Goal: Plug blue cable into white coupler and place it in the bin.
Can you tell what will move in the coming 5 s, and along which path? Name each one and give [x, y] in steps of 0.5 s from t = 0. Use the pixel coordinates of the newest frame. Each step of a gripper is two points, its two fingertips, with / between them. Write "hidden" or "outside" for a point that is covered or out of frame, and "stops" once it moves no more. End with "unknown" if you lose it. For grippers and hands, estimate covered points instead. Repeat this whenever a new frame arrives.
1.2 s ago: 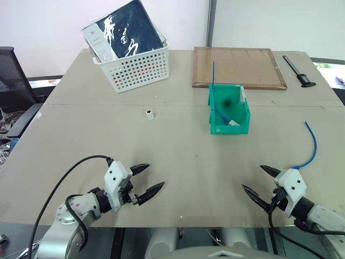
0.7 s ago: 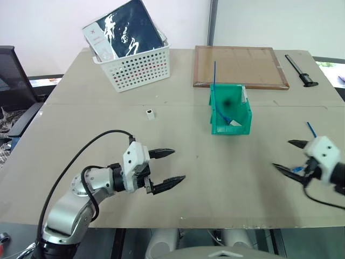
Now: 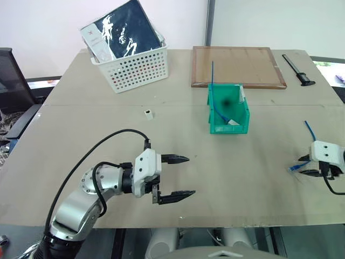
blue network cable: [314, 152] [283, 151] [247, 150] [232, 149] [232, 150] [241, 138] [252, 115] [252, 110] stops
left gripper: [190, 160]/[196, 192] [183, 154]/[191, 183] [175, 150]/[184, 175] [185, 144]/[192, 167] [198, 145]/[202, 160] [208, 143]/[208, 148] [213, 124]/[214, 130] [211, 121]/[212, 128] [186, 116]/[193, 124] [147, 108]/[161, 119] [144, 111]/[155, 120]
right gripper: [298, 160]/[299, 172] [266, 156]/[267, 169] [228, 148]/[229, 167] [240, 153]/[234, 176] [267, 164]/[253, 187] [254, 151]/[240, 165] [224, 130]/[216, 133] [214, 122]/[210, 124] [215, 123]/[212, 124] [215, 124]/[212, 126] [216, 127]/[213, 129]

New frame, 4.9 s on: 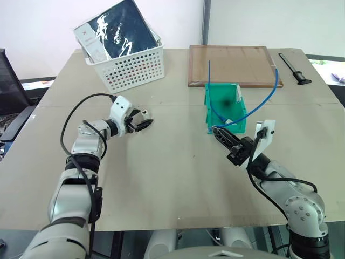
blue network cable: [253, 110] [259, 110] [229, 107] [196, 107] [187, 111] [180, 113] [178, 98] [176, 82] [194, 68] [208, 83] [216, 91]
white coupler: [146, 115] [155, 115] [182, 136] [198, 150] [199, 150] [199, 150] [202, 136] [205, 122] [218, 107] [227, 111] [232, 114]
left gripper: [141, 111]/[154, 120] [157, 114]/[161, 119] [184, 134]/[187, 141] [200, 147]/[203, 155] [200, 147]/[203, 155] [200, 147]/[203, 155] [204, 134]/[207, 141] [207, 121]/[211, 127] [207, 105]/[213, 112] [196, 104]/[207, 115] [179, 109]/[192, 123]
right gripper: [216, 127]/[212, 128] [220, 128]/[217, 130] [213, 136]/[210, 139] [203, 141]/[202, 146] [200, 142]/[200, 148] [200, 142]/[199, 147] [220, 125]/[212, 138] [239, 109]/[225, 129] [266, 111]/[246, 131] [279, 117]/[254, 134] [285, 124]/[258, 141]

